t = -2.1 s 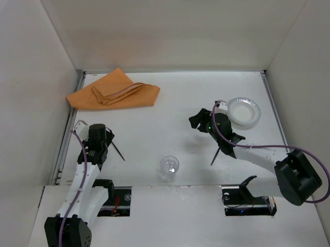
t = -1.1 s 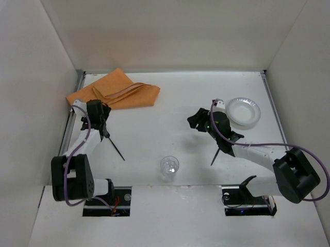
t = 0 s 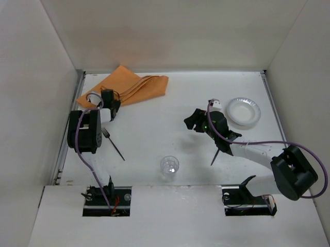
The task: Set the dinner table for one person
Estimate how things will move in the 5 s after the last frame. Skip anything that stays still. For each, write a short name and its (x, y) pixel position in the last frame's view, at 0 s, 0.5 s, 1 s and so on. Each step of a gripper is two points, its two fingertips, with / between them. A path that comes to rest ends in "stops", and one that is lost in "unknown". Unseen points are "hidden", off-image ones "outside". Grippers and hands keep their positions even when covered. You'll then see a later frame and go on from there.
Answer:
orange cloth placemat: (124, 89) (160, 95) (161, 96) (161, 97) (161, 97) (161, 97) (161, 97) (161, 97) (162, 97) (166, 101) (174, 108)
robot's left gripper: (118, 105)/(119, 103) (160, 114)/(161, 112) (160, 116)/(164, 111) (139, 115)/(143, 108) (140, 119)/(144, 112) (142, 119)/(145, 113) (142, 119)/(145, 113) (142, 119)/(145, 113) (141, 120)/(144, 114) (139, 121)/(141, 115) (132, 120)/(135, 114)
robot's right gripper: (185, 120)/(194, 121) (185, 119)/(195, 120) (184, 116)/(194, 118) (171, 98)/(179, 102) (169, 97)/(176, 101) (164, 102)/(169, 105) (165, 103)/(172, 107) (160, 102)/(167, 106) (164, 105)/(164, 105) (185, 108)/(186, 108) (209, 129)/(211, 131)

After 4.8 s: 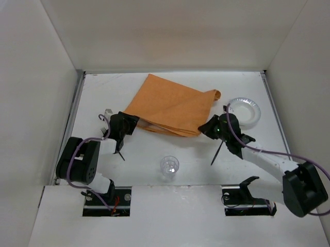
orange cloth placemat: (172, 106) (176, 111) (176, 111) (176, 111) (177, 111) (177, 111) (174, 116) (171, 120) stops
robot's left gripper: (135, 123)/(138, 117) (127, 117)/(132, 111) (126, 126)/(131, 121) (126, 132)/(127, 131) (123, 136)/(129, 131) (130, 124)/(132, 123) (132, 135)/(133, 134) (128, 145)/(130, 143) (123, 144)/(128, 140) (131, 133)/(136, 130) (139, 133)/(145, 130)
robot's right gripper: (199, 127)/(200, 128) (211, 127)/(219, 132) (205, 126)/(214, 131) (203, 129)/(211, 133) (202, 128)/(211, 131) (197, 134)/(207, 137) (196, 135)/(206, 138) (198, 131)/(207, 134) (202, 131)/(204, 132) (217, 110)/(223, 115) (255, 114)/(258, 124)

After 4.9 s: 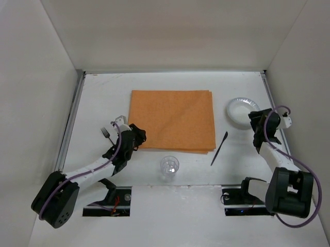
white plate: (243, 111) (243, 111) (243, 111) (218, 110) (193, 108) (174, 110) (170, 118) (169, 121) stops
robot's left gripper: (138, 133)/(144, 130) (141, 134)/(146, 131) (141, 134)/(147, 131) (136, 132)/(141, 129) (123, 134)/(128, 130) (125, 139)/(130, 135) (127, 138)/(131, 135) (127, 137)/(132, 133) (127, 136)/(132, 132) (126, 135)/(131, 131) (119, 132)/(124, 127)
robot's right gripper: (252, 112)/(256, 121) (253, 119)/(254, 127) (248, 120)/(248, 122) (250, 117)/(250, 118) (202, 113)/(202, 114) (181, 115)/(182, 116) (177, 121)/(178, 122) (177, 124)/(179, 126) (178, 125)/(184, 130) (176, 148)/(181, 147) (174, 164)/(179, 162)

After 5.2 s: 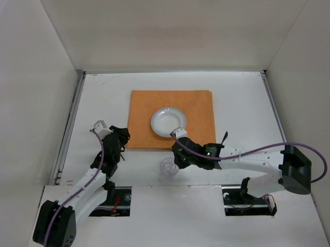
clear drinking glass: (169, 167) (177, 112) (202, 91) (201, 94) stops
black knife: (219, 148) (219, 148) (219, 148) (219, 148) (219, 148) (219, 148) (219, 148) (219, 148) (218, 147) (216, 143) (205, 134)
robot's left gripper: (122, 131)/(126, 128) (127, 132)/(130, 131) (130, 135)/(133, 133) (129, 135)/(133, 132) (129, 134)/(133, 131) (129, 133)/(134, 130) (131, 134)/(135, 131) (131, 133)/(136, 130) stops
robot's right gripper: (175, 161)/(175, 161) (188, 110)/(188, 110) (212, 91)/(212, 91) (211, 95)/(211, 95) (206, 93)/(211, 94) (219, 104)/(221, 104) (214, 145)/(216, 146) (216, 151)/(219, 153) (216, 156)/(218, 157) (217, 151)/(217, 151) (205, 143)/(205, 143)

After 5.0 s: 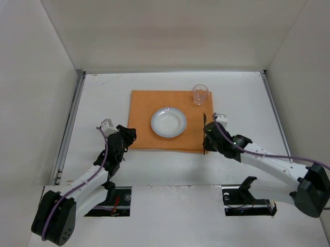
black knife: (204, 134) (195, 125) (198, 128) stops
black fork: (113, 144) (113, 144) (113, 144) (113, 144) (113, 144) (113, 144) (113, 143) (114, 143) (131, 127) (141, 124) (142, 125)
robot's left gripper: (129, 132)/(134, 129) (130, 133)/(134, 130) (130, 134)/(134, 130) (128, 134)/(133, 130) (120, 135)/(125, 131) (109, 149)/(114, 146) (112, 147)/(116, 144) (113, 145)/(115, 144) (127, 123)/(129, 122) (140, 127)/(142, 127) (141, 126)/(143, 126)
robot's right gripper: (205, 143)/(205, 143) (195, 134)/(195, 134) (198, 136)/(198, 136) (195, 133)/(202, 134) (204, 117)/(204, 117) (194, 124)/(197, 125) (188, 128)/(191, 128) (190, 125)/(193, 125) (192, 123)/(198, 124) stops

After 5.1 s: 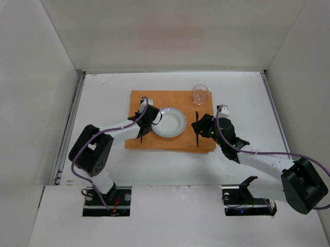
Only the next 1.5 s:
robot's left gripper: (141, 125)/(144, 126) (138, 125)/(143, 125) (111, 130)/(117, 127) (103, 144)/(109, 138)
robot's right gripper: (192, 123)/(199, 125) (194, 123)/(200, 125) (207, 120)/(210, 121) (218, 119)/(223, 124)

